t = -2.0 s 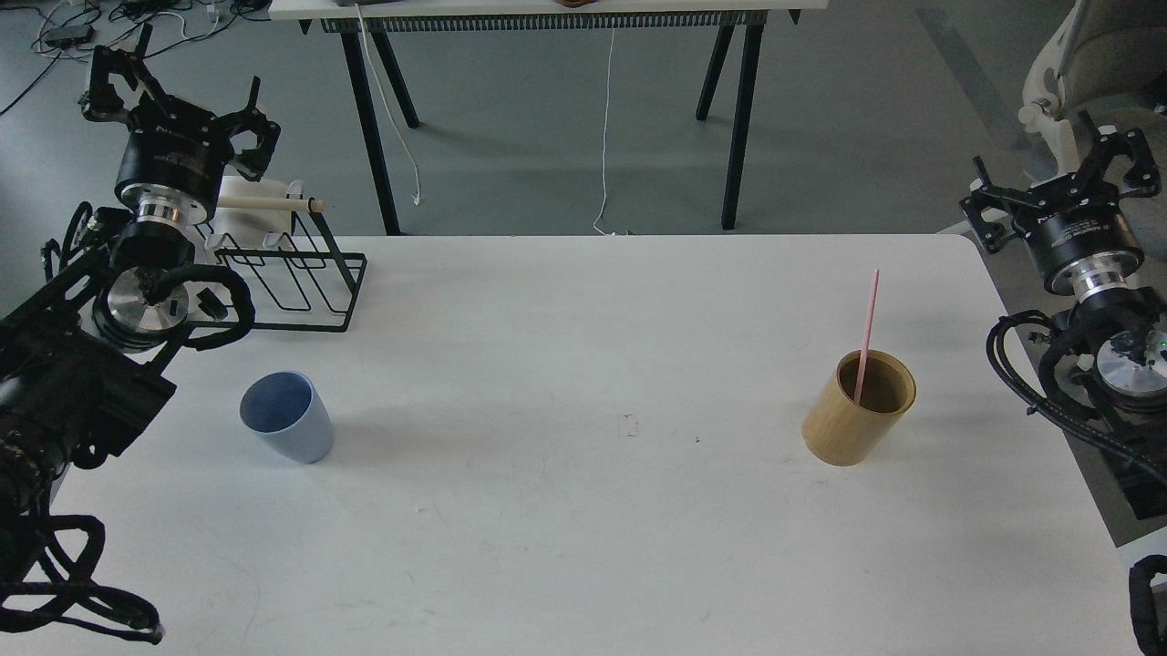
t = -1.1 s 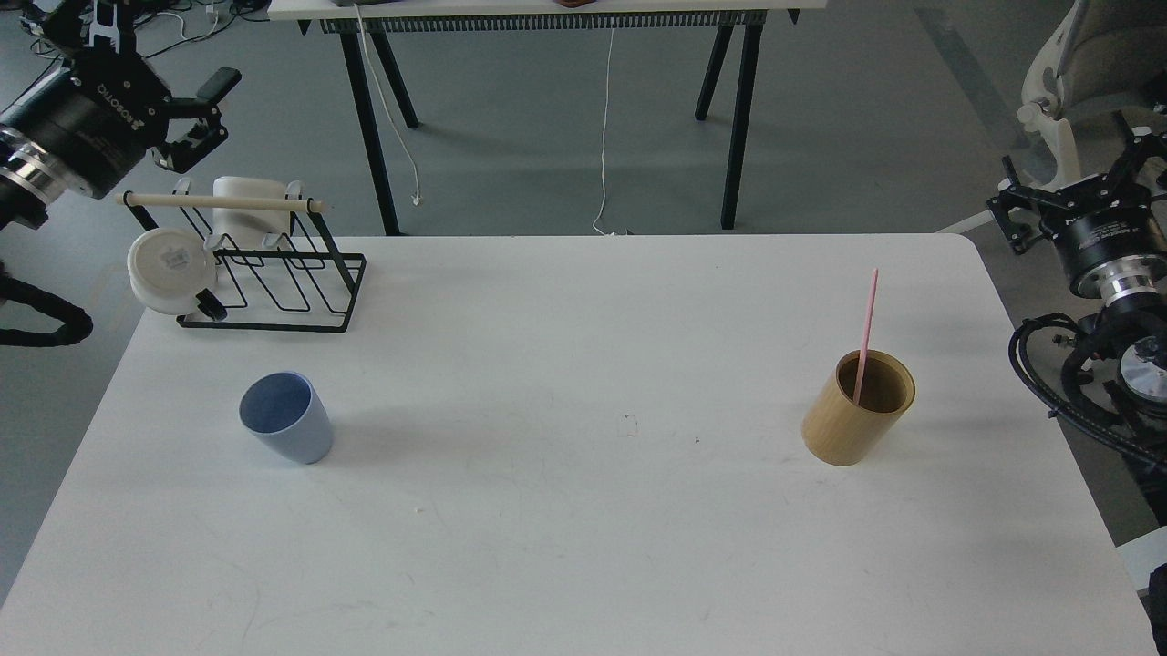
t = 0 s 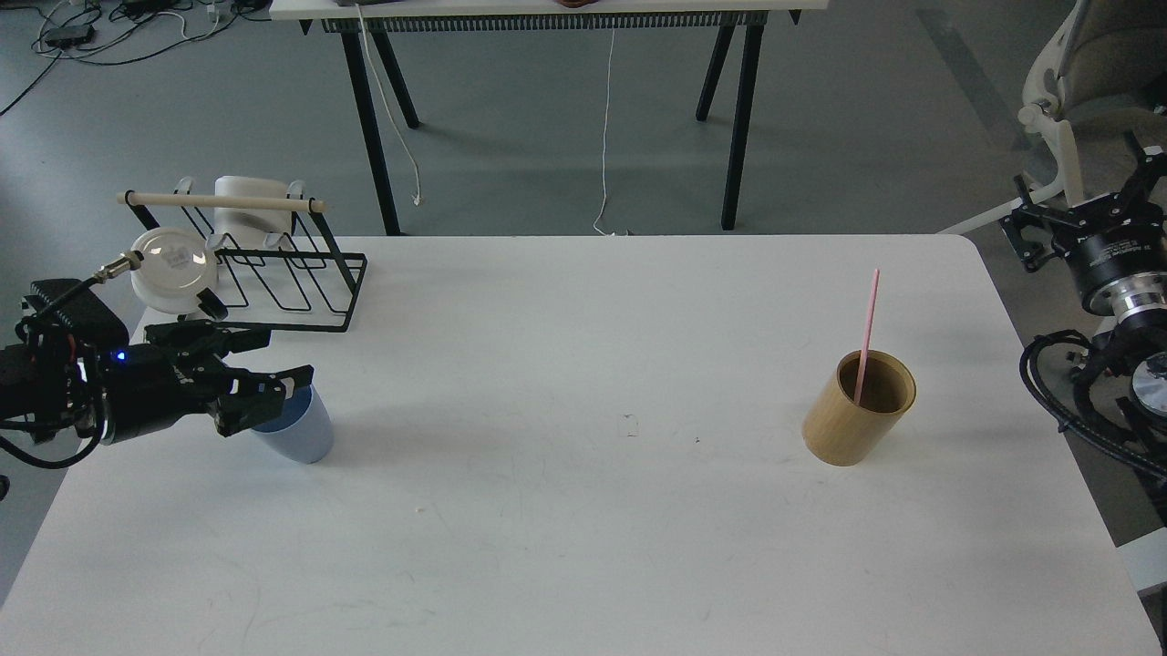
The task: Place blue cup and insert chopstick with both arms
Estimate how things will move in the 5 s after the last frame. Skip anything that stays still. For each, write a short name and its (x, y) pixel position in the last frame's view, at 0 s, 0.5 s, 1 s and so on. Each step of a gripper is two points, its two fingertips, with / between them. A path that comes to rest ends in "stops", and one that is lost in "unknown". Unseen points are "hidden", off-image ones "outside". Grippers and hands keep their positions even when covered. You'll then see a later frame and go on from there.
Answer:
blue cup: (286, 417) (286, 417) (297, 412) (386, 358) (605, 357) (658, 451) (660, 464) stops
robot's left gripper: (304, 367)/(268, 337) (292, 387)/(260, 366) (272, 389)/(270, 387) (364, 328)/(363, 327) (605, 323)/(604, 320) (653, 416)/(651, 411) (648, 425)/(644, 414) (665, 396)/(639, 336) (654, 53)/(611, 76) outside outside/(184, 56)
robot's right gripper: (1124, 137)/(1024, 177) (1134, 133)/(1032, 174) (1131, 133)/(1030, 174) (1136, 123)/(1033, 165) (1165, 112)/(1059, 156) outside/(1085, 147) outside/(1083, 148) outside/(1083, 154) outside/(1109, 140) outside/(1109, 133) (1080, 36)/(1050, 119)

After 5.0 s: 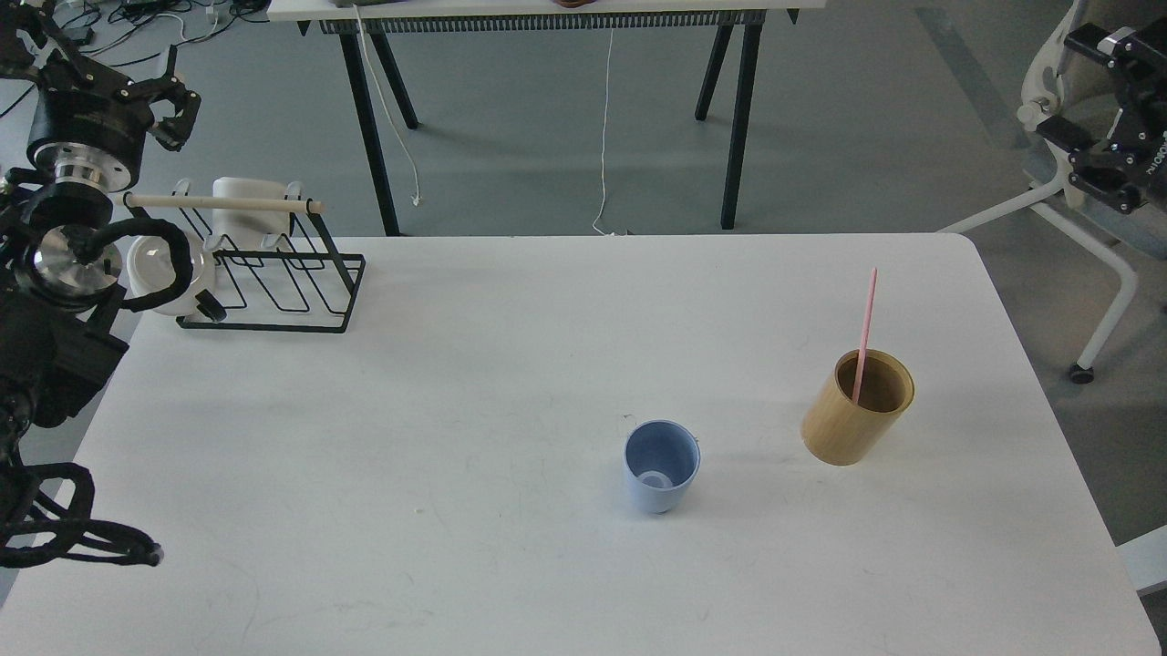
pink chopstick: (866, 348) (866, 348) (866, 348) (866, 348) (869, 344) (887, 302) (796, 173) (663, 332) (656, 381) (649, 404) (644, 415)
robot's left gripper: (80, 3)/(181, 59) (80, 55)/(178, 103) (87, 61)/(184, 109) (84, 59)/(181, 107) (80, 57)/(178, 105) (78, 55)/(177, 103) (75, 51)/(174, 100) (73, 53)/(172, 103) (75, 56)/(174, 105) (69, 58)/(168, 107) (81, 61)/(178, 109)
robot's right gripper: (1075, 37)/(1048, 119) (906, 147)/(960, 159) (855, 302)/(899, 290) (843, 338)/(860, 332) (858, 334)/(858, 334) (880, 286)/(881, 286) (808, 129)/(809, 129) (641, 317)/(641, 317) (638, 363)/(651, 352) (635, 332)/(687, 296) (807, 6)/(834, 55)

